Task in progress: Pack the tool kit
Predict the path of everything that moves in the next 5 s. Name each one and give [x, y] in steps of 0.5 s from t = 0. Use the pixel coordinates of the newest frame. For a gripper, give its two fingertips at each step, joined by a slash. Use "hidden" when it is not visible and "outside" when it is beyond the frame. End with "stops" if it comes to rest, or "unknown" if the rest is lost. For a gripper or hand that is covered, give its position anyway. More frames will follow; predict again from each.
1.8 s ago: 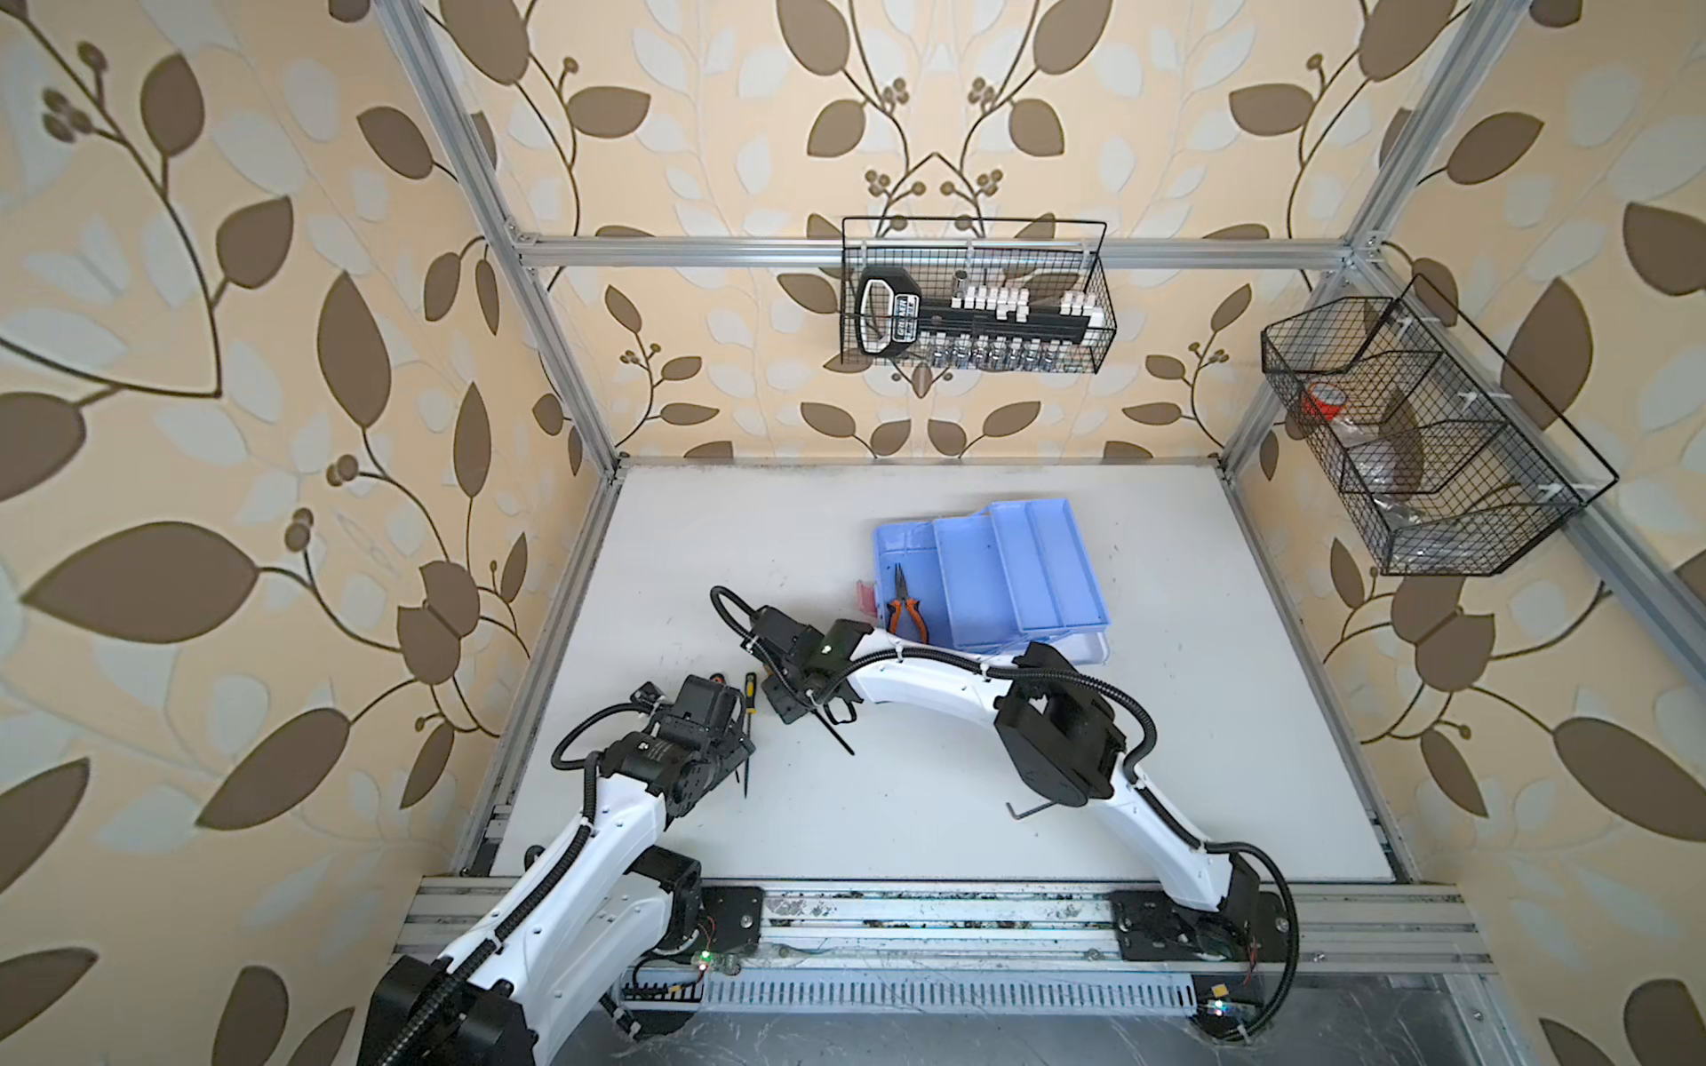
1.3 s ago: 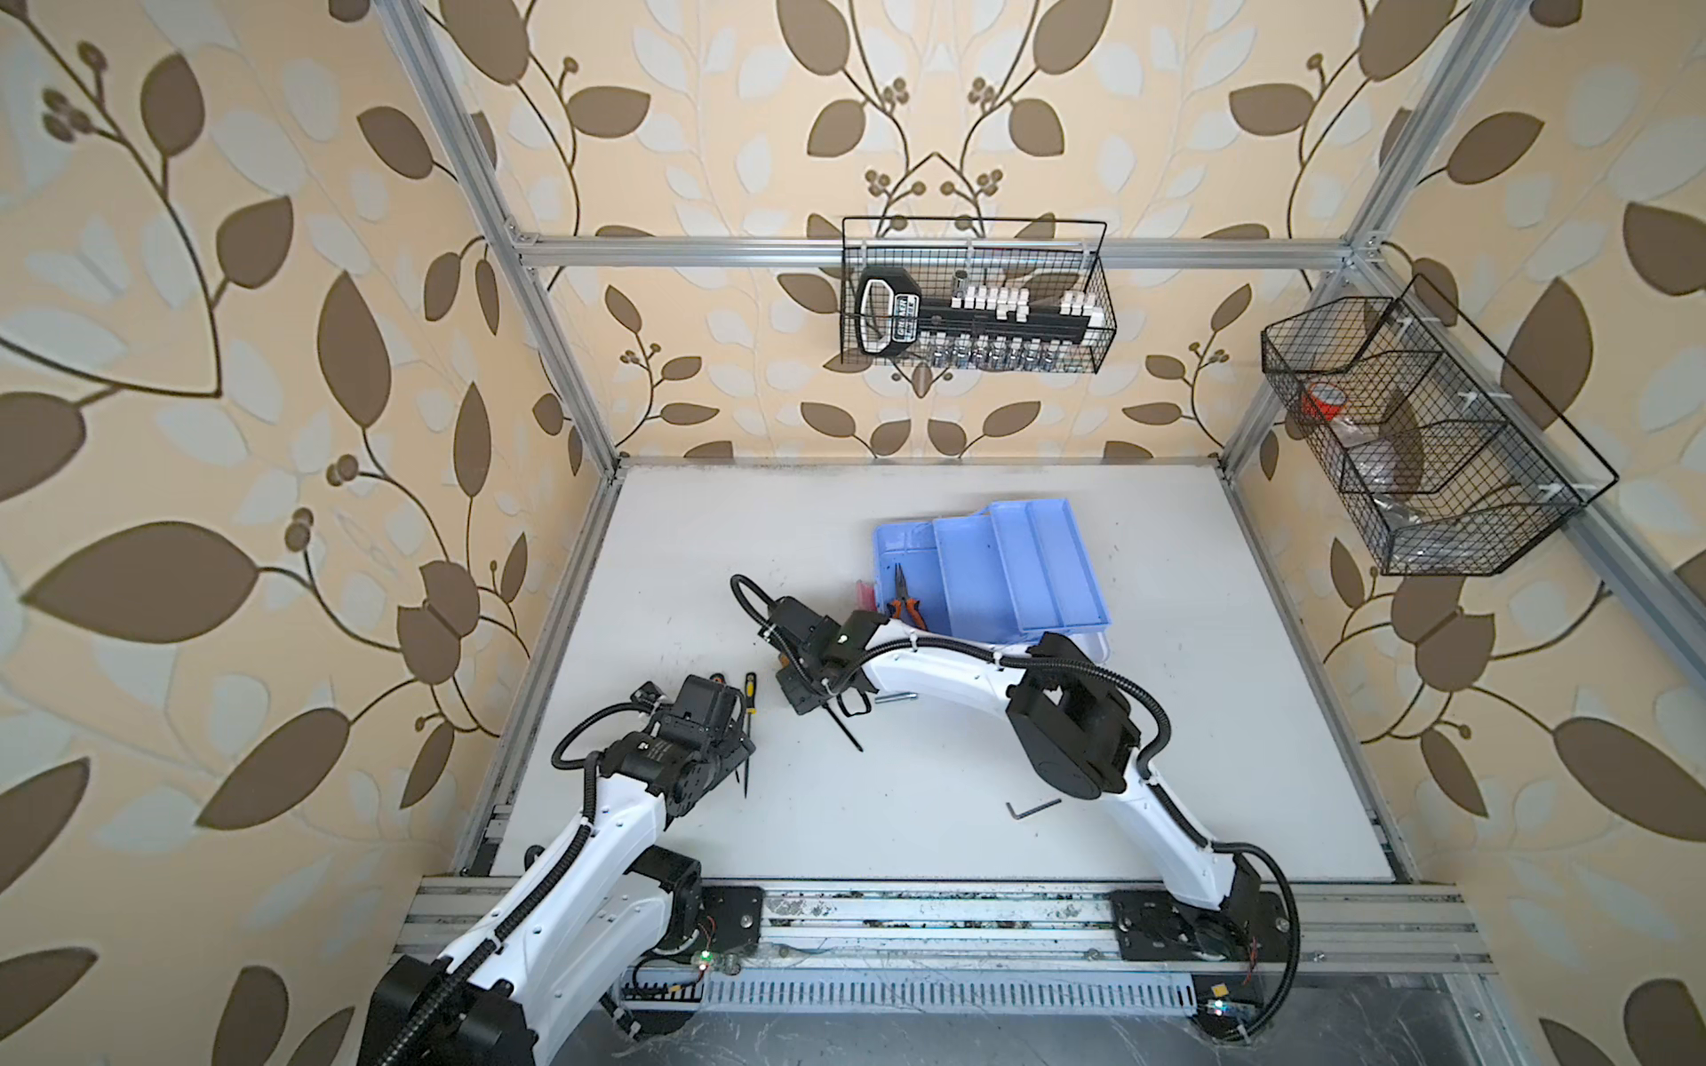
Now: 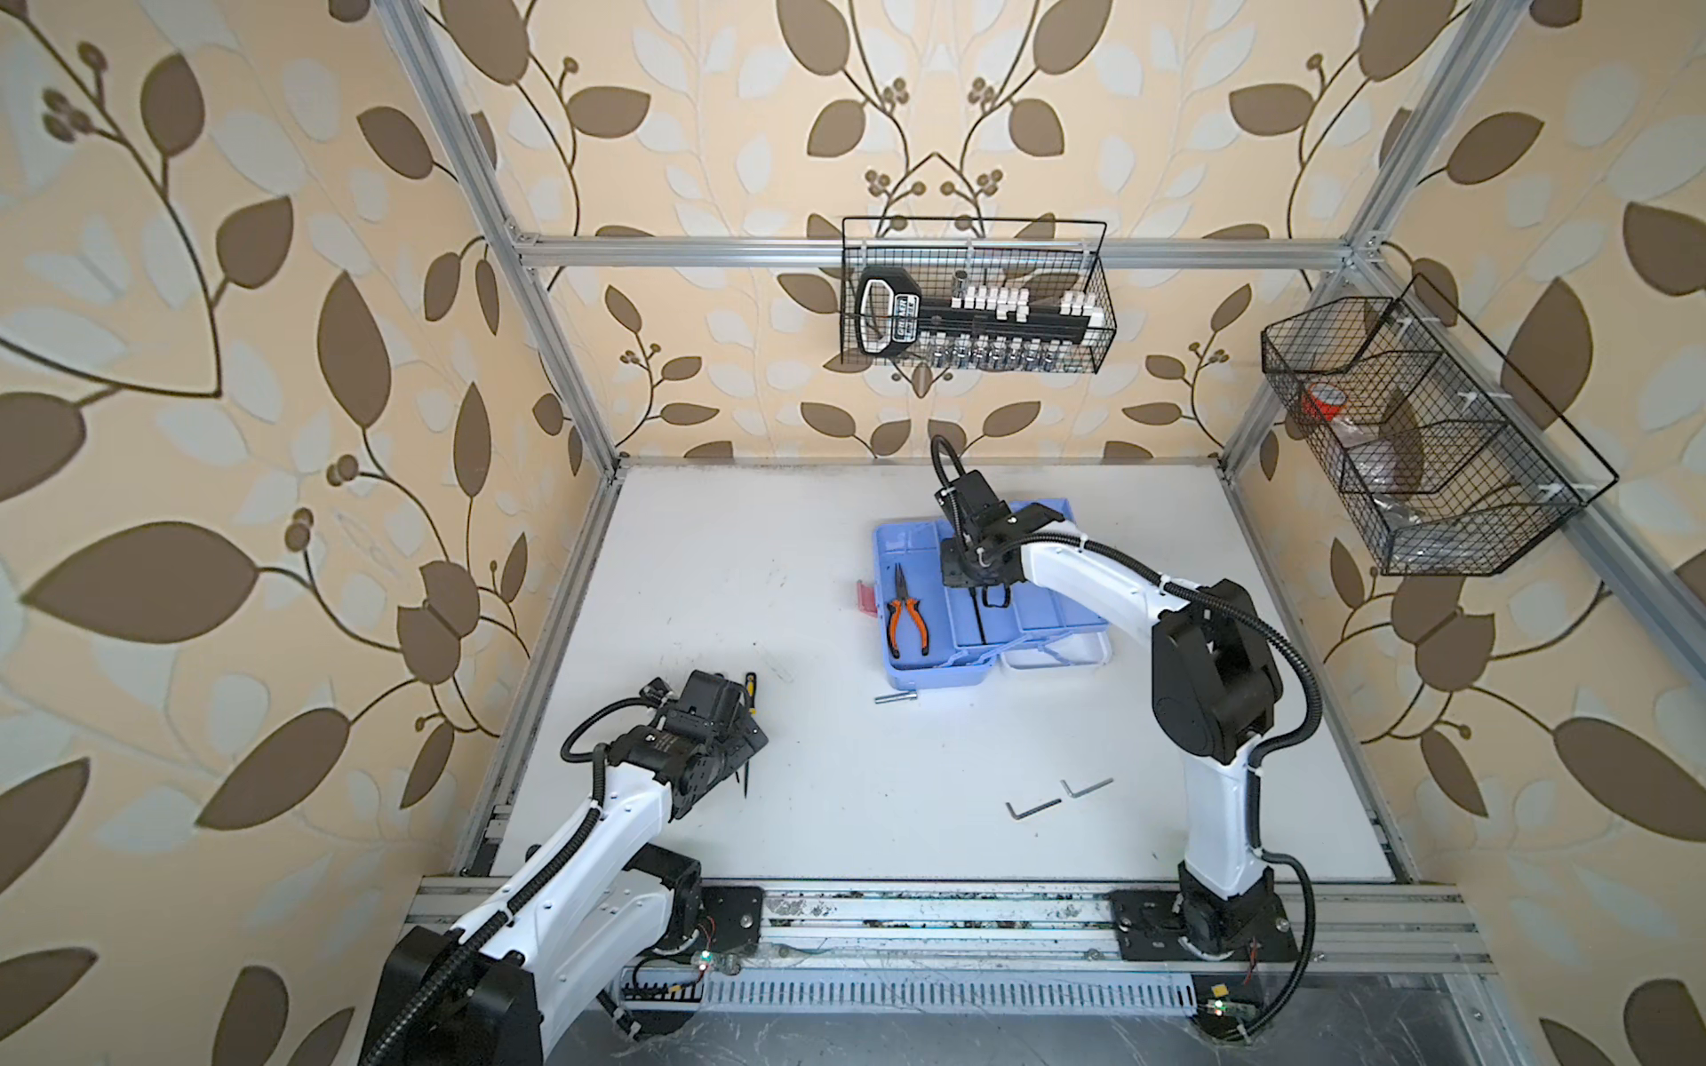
small orange screwdriver: [730, 741] [729, 739] [728, 733] [728, 733] [735, 737] [744, 733] [760, 730] [801, 721] [842, 711] [871, 681] [930, 581]
left gripper: [744, 757]/[765, 738] [732, 744]/[757, 725] [718, 725]/[742, 710] [710, 707]/[733, 692] [713, 704]/[735, 690] [718, 704]/[738, 689] [736, 704]/[754, 688] [777, 688]/[793, 672] [818, 672]/[832, 656] [821, 659]/[833, 627] [787, 649]/[773, 609]
right gripper: [949, 578]/[978, 573] [953, 571]/[982, 565] [940, 601]/[952, 578] [932, 632]/[930, 595] [940, 645]/[934, 610] [945, 650]/[937, 616] [909, 661]/[898, 632] [875, 674]/[867, 650] [841, 688]/[835, 668] [855, 675]/[849, 656] [934, 610]/[939, 589]

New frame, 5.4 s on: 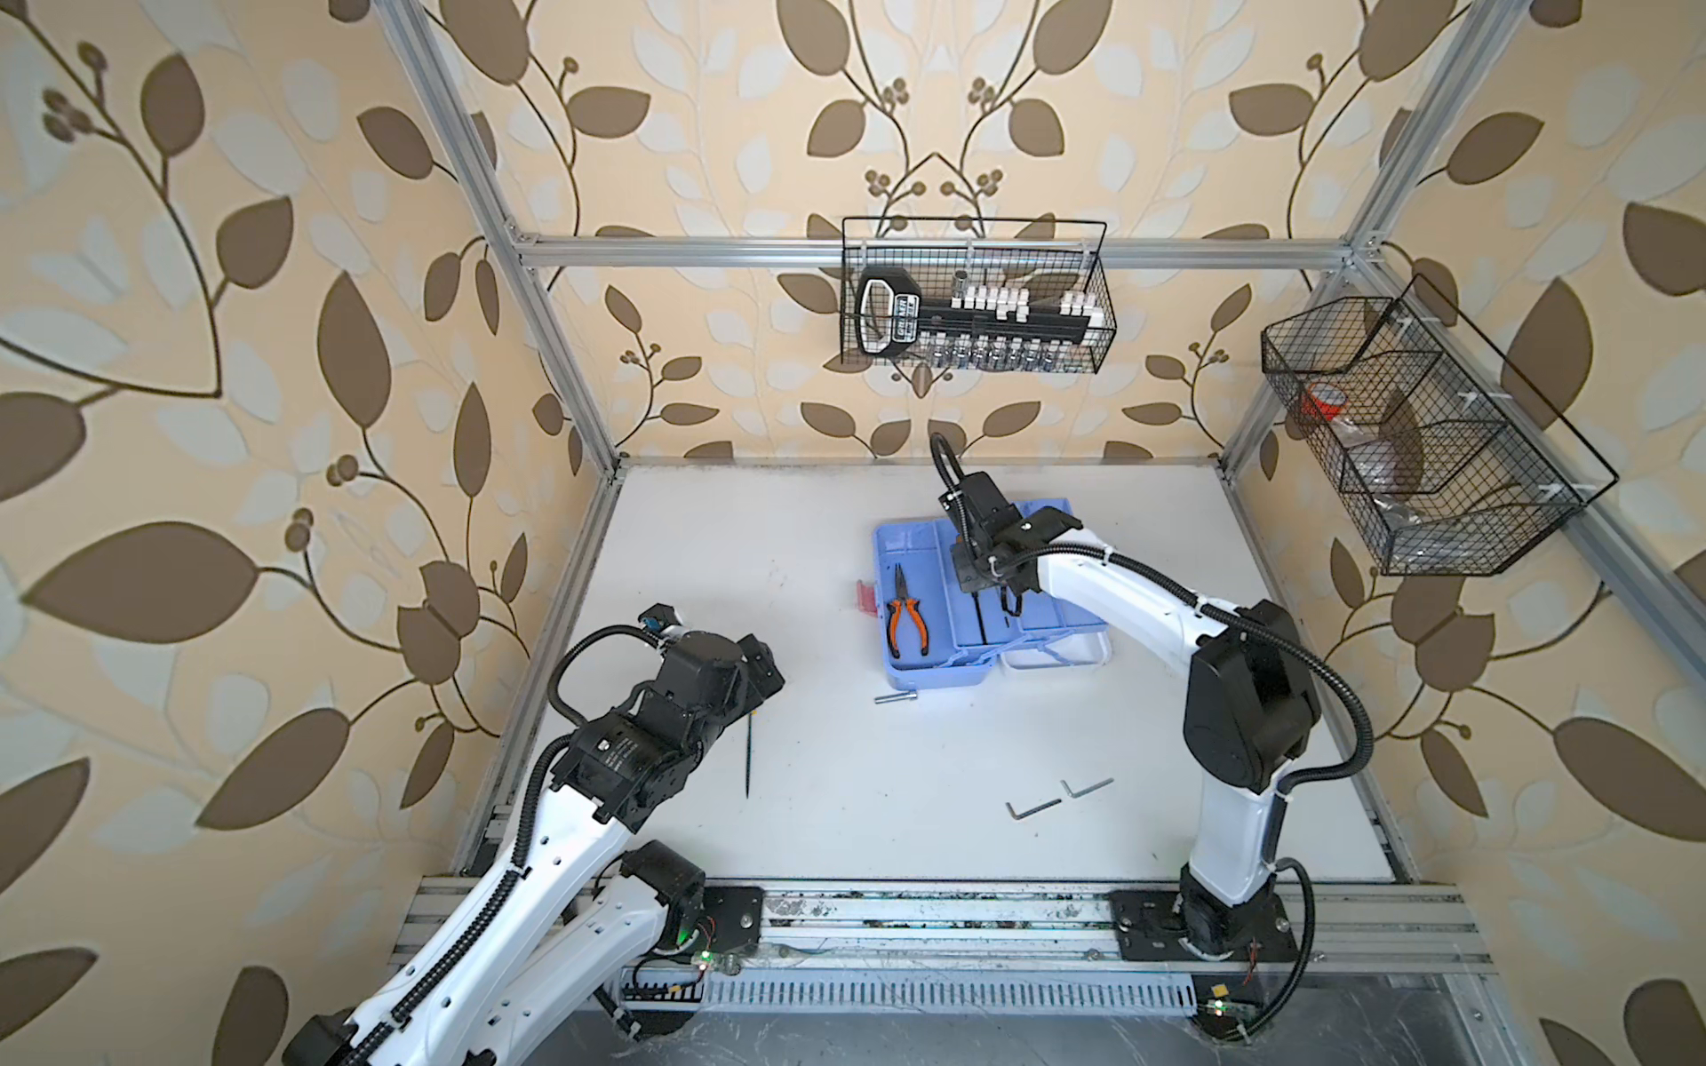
black and yellow screwdriver: [749, 730] [749, 730] [749, 730] [749, 730] [775, 720] [792, 717] [802, 716] [808, 717] [833, 697] [872, 660] [952, 589]
left gripper: [781, 685]/[762, 645] [774, 705]/[768, 670] [759, 723]/[784, 702] [742, 711]/[770, 697] [751, 690]/[776, 679] [767, 682]/[789, 668] [777, 676]/[797, 660] [780, 672]/[799, 656] [784, 664]/[792, 640] [788, 650]/[778, 613] [793, 656]/[774, 616]
right gripper: [960, 586]/[973, 578] [953, 588]/[980, 582] [959, 591]/[982, 581] [971, 627]/[972, 594] [996, 643]/[989, 605] [954, 671]/[941, 637] [890, 710]/[870, 681] [836, 732]/[819, 712] [841, 712]/[829, 695] [880, 678]/[869, 658] [947, 614]/[958, 605]

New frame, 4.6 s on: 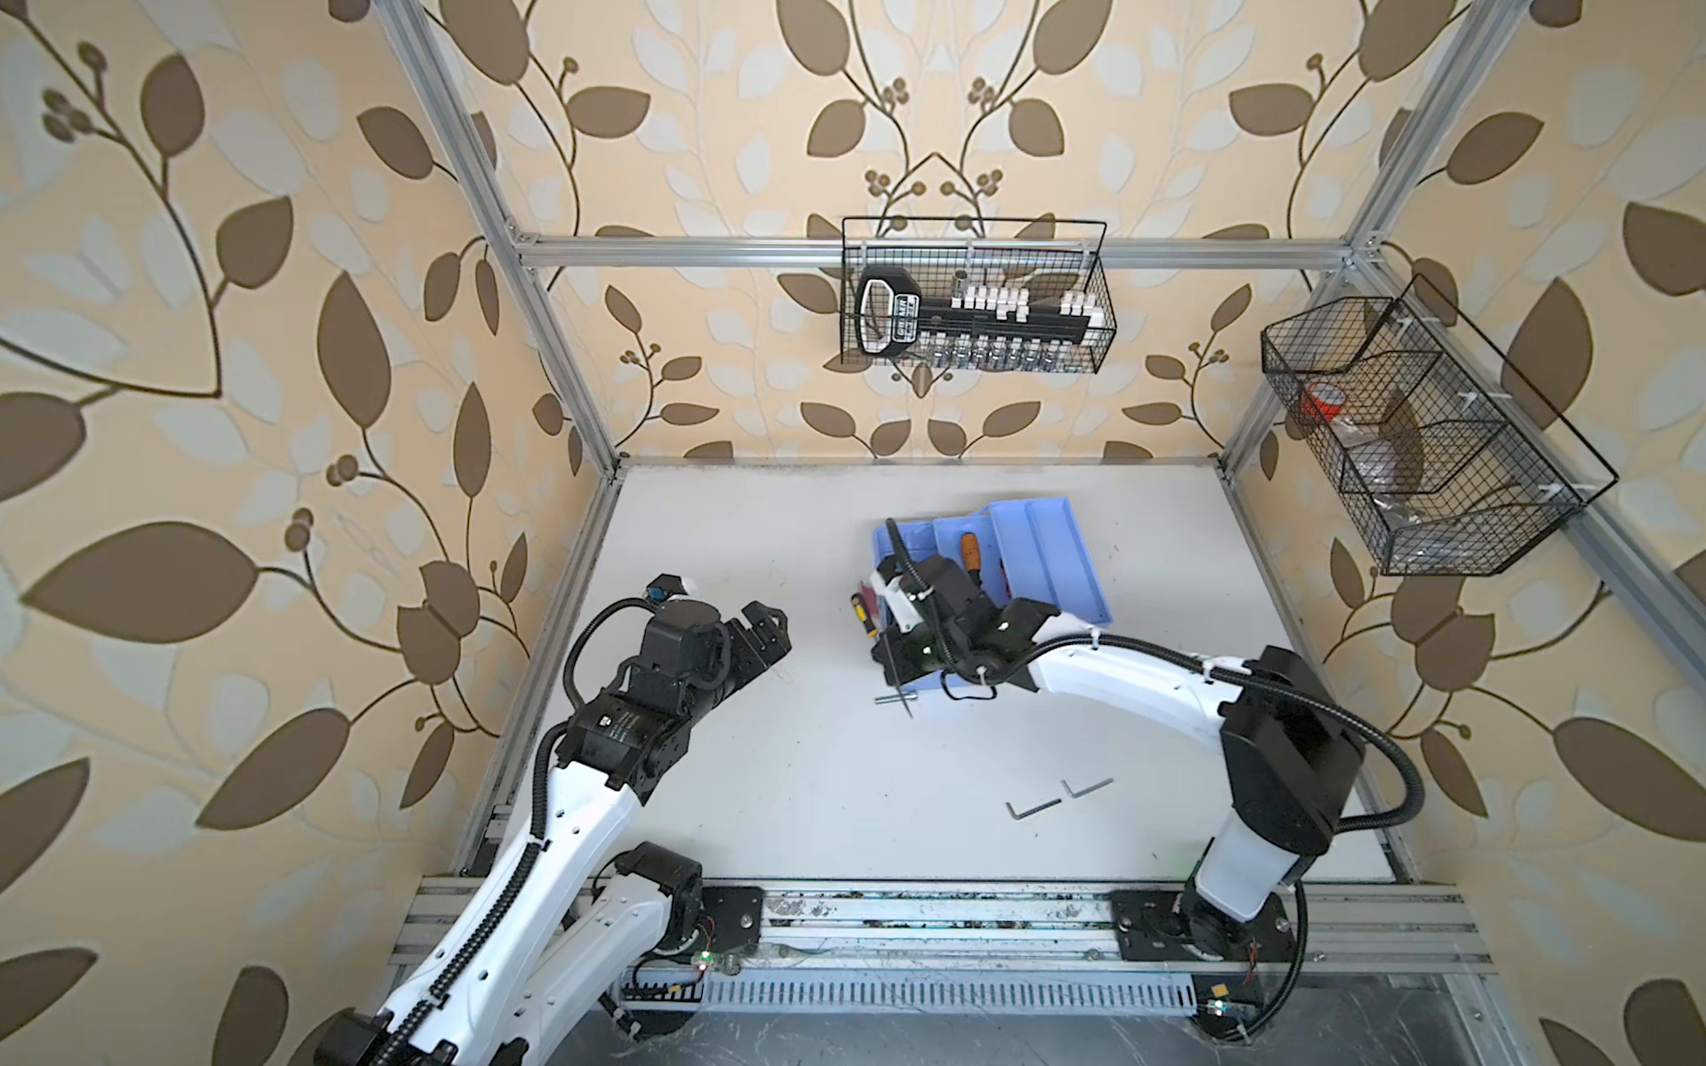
black and yellow screwdriver: [880, 653] [970, 573] stops
left gripper: [789, 648]/[776, 608] [794, 658]/[773, 618] [796, 665]/[776, 625] [794, 679]/[777, 640] [782, 707]/[774, 673] [784, 712]/[779, 681] [794, 712]/[792, 684] [829, 701]/[838, 680] stops
right gripper: [888, 672]/[877, 650] [962, 600]/[978, 594] [957, 601]/[978, 596] [955, 632]/[972, 620] [954, 754]/[933, 718] [937, 769]/[911, 730] [918, 741]/[897, 705] [905, 727]/[887, 697] [888, 725]/[873, 700] [880, 743]/[868, 721] [883, 762]/[871, 740]

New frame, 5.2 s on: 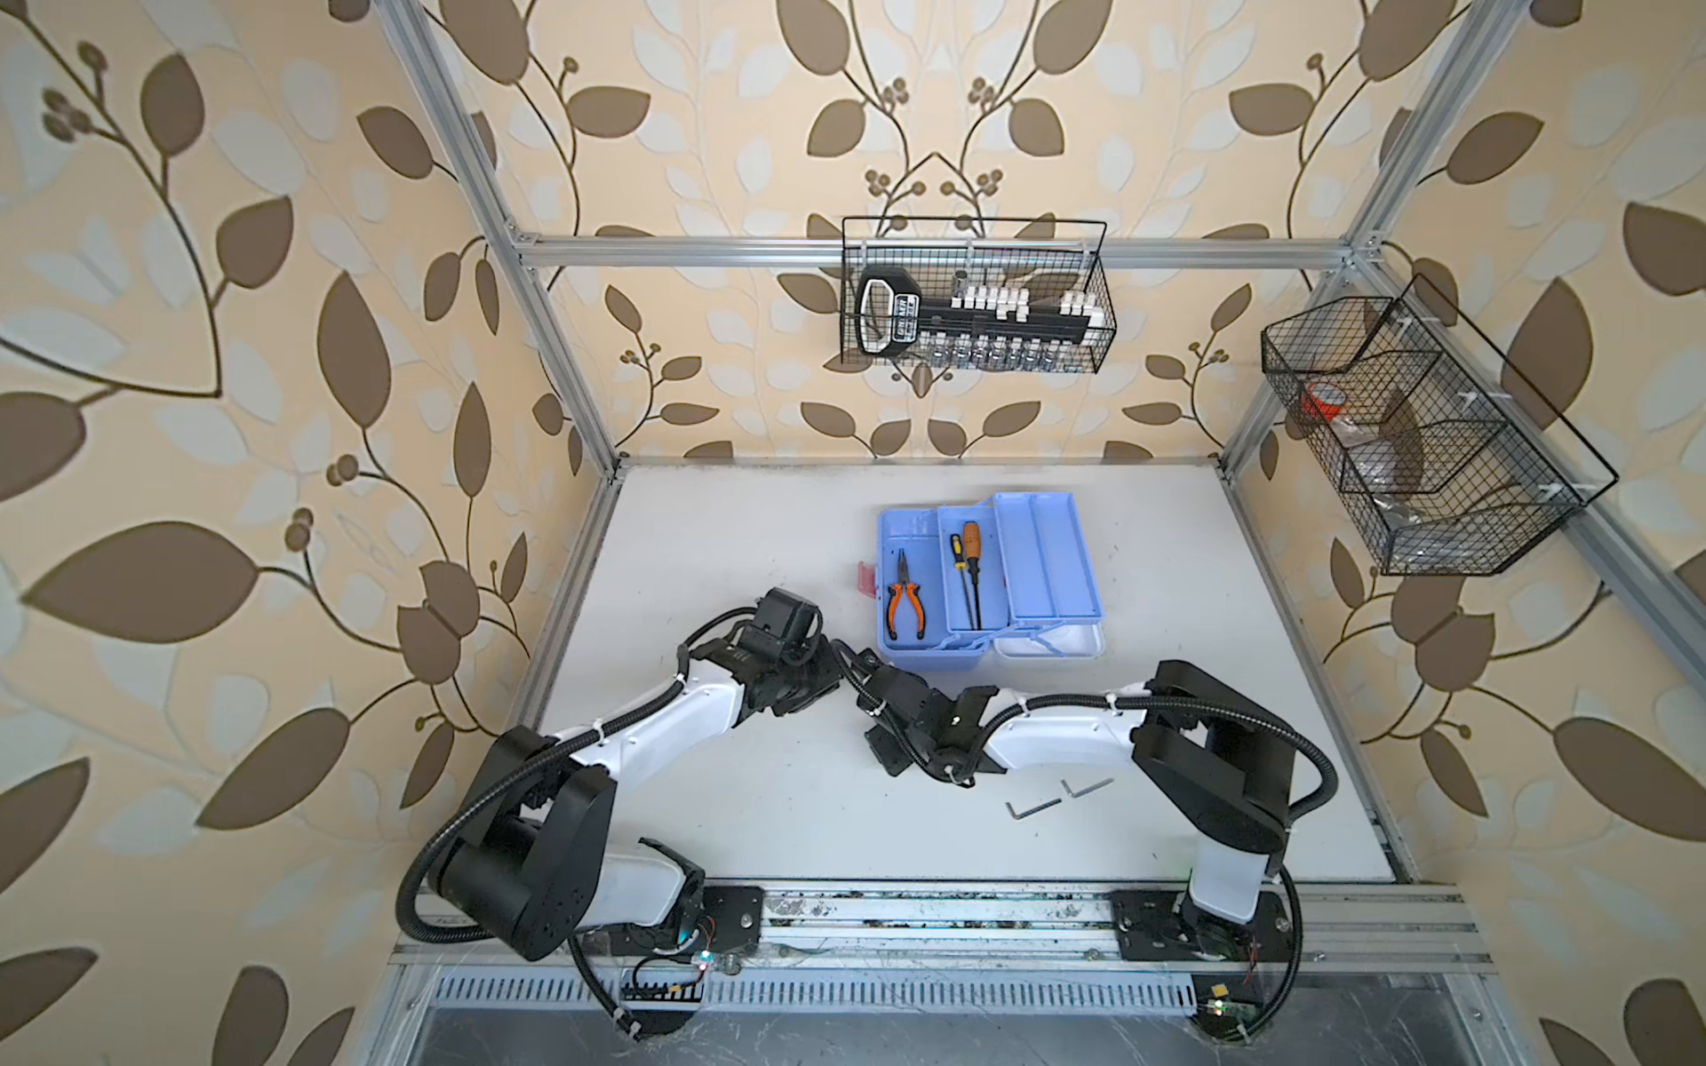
left gripper: [832, 690]/[840, 666] [823, 687]/[818, 650] [820, 691]/[809, 648] [818, 703]/[809, 661] [833, 723]/[830, 687] [882, 756]/[886, 726] [919, 771]/[926, 744] stops
right gripper: [885, 765]/[872, 744] [978, 667]/[970, 645] [1018, 607]/[1014, 585] [1021, 593]/[1017, 566] [1046, 635]/[1043, 598] [1064, 746]/[1059, 712] [1079, 813]/[1074, 781] [1050, 776]/[1043, 750] [1032, 758]/[1024, 737] [1052, 786]/[1044, 764] [1052, 793]/[1044, 773]

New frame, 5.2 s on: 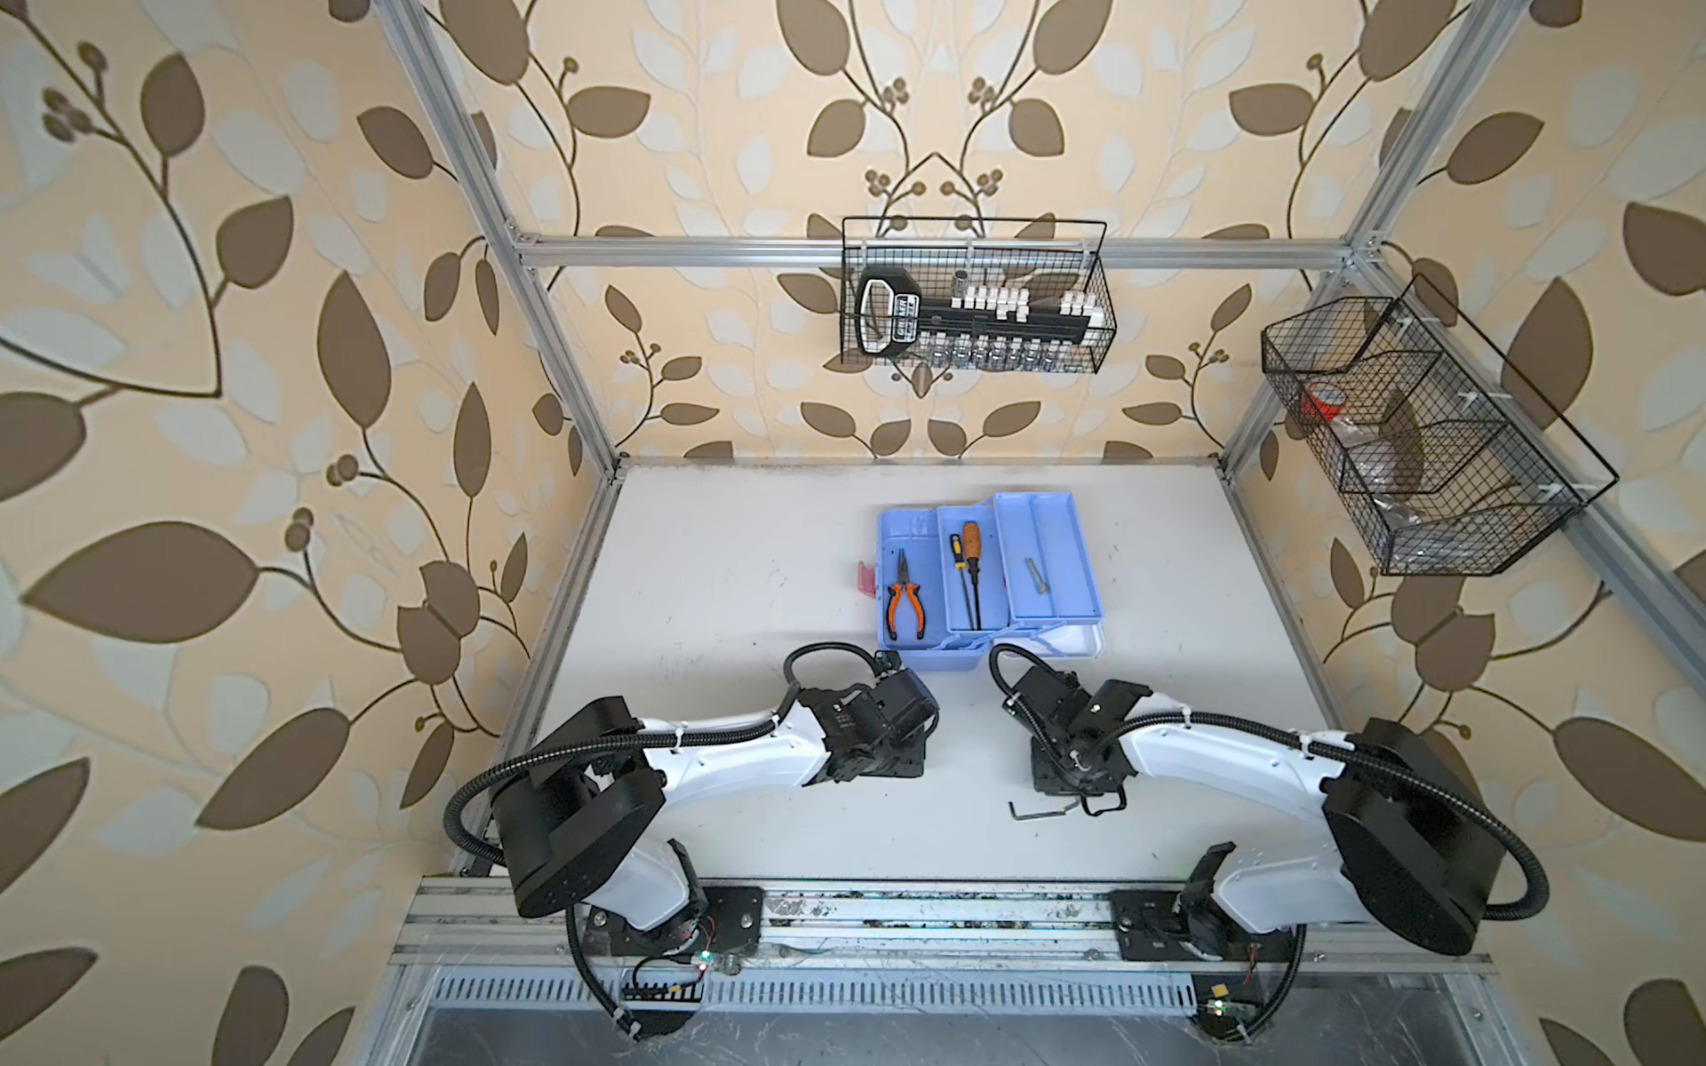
left gripper: [914, 776]/[922, 749] [914, 776]/[922, 749] [914, 778]/[922, 751] [912, 773]/[919, 746] [892, 756]/[898, 726] [872, 739]/[876, 706] stops
right gripper: [1042, 789]/[1034, 770] [1033, 757]/[1029, 738] [1079, 674]/[1081, 653] [1073, 601]/[1072, 579] [1061, 690]/[1056, 665] [1050, 780]/[1040, 750] [1036, 834]/[1024, 802] [1014, 808]/[1004, 780] [983, 756]/[975, 733] [963, 741]/[956, 720] [955, 745]/[948, 724]

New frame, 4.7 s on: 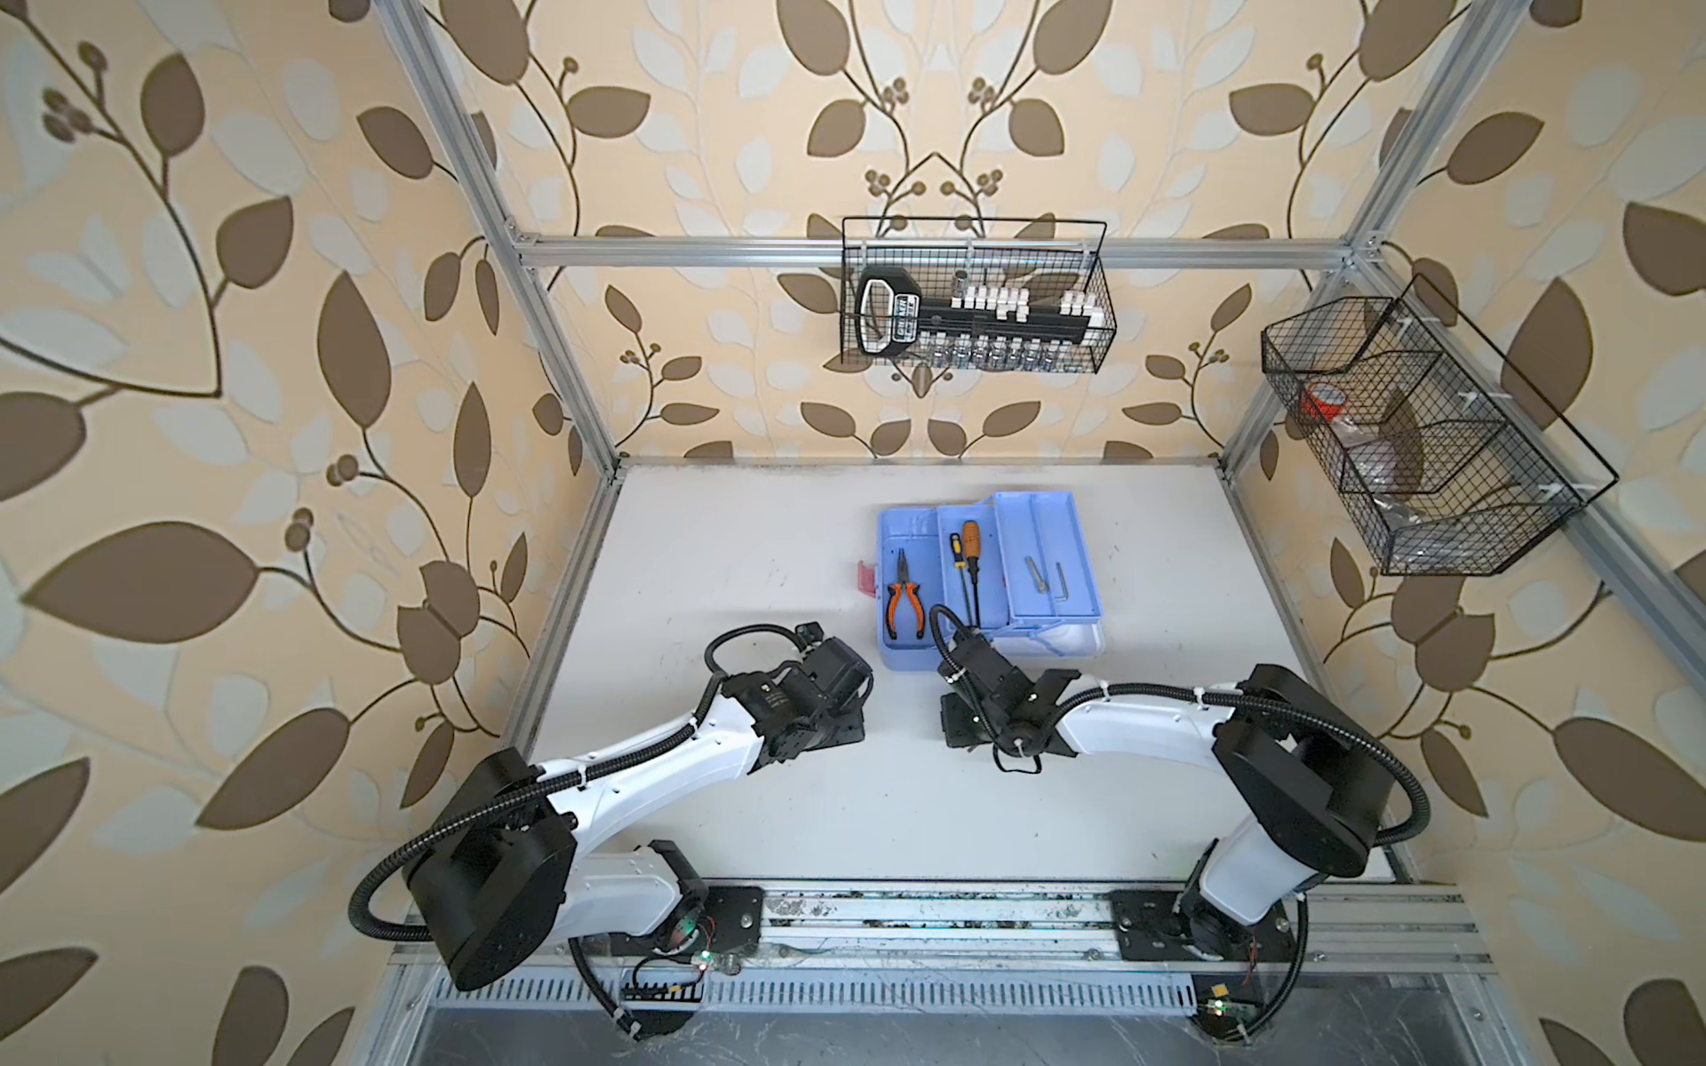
left gripper: [861, 738]/[864, 709] [858, 741]/[864, 709] [858, 738]/[864, 706] [864, 738]/[866, 706] [861, 740]/[866, 711] [869, 734]/[873, 703] [873, 709]/[868, 672] [873, 674]/[861, 634] [879, 649]/[866, 613] [890, 642]/[876, 609] [896, 638]/[881, 606]
right gripper: [949, 741]/[944, 720] [960, 749]/[952, 728] [1058, 672]/[1061, 650] [1080, 570]/[1082, 549] [1046, 537]/[1044, 516] [1042, 541]/[1037, 509] [1083, 586]/[1081, 549] [1109, 639]/[1106, 607] [1102, 659]/[1096, 637] [1094, 643]/[1088, 626] [1088, 631]/[1083, 613]

